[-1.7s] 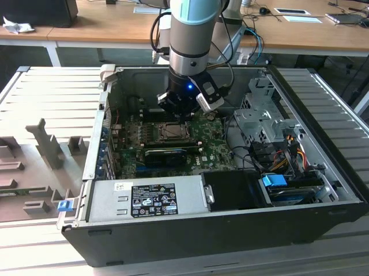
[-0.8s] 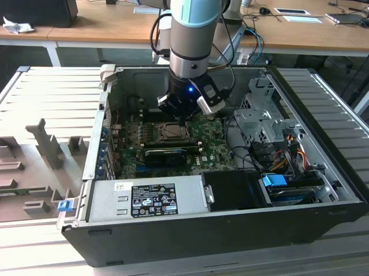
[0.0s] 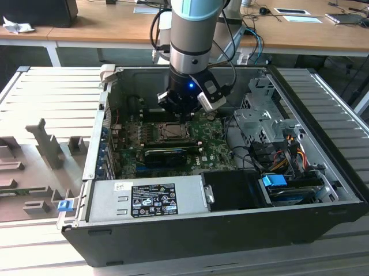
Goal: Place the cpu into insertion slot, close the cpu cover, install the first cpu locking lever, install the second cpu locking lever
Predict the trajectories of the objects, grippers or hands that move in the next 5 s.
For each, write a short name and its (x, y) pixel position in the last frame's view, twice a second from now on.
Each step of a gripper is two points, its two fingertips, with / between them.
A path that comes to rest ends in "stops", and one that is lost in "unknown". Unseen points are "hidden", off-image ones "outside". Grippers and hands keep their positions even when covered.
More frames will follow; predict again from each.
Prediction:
gripper: (183, 126)/(183, 126) (184, 126)/(183, 126) (184, 130)/(184, 130) (185, 131)/(184, 131) (185, 134)/(185, 134) (184, 137)/(184, 137) (181, 141)/(180, 141) (170, 139)/(170, 139) (169, 141)/(168, 141) stops

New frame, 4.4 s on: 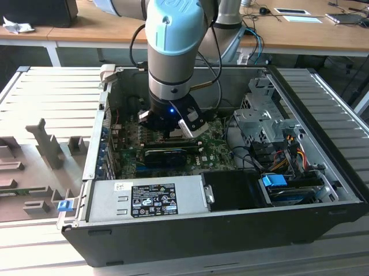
gripper: (168, 142)/(168, 142) (166, 142)/(166, 142) (165, 142)/(165, 142) (165, 142)/(164, 142) (164, 144)/(164, 144) (162, 146)/(162, 146) stops

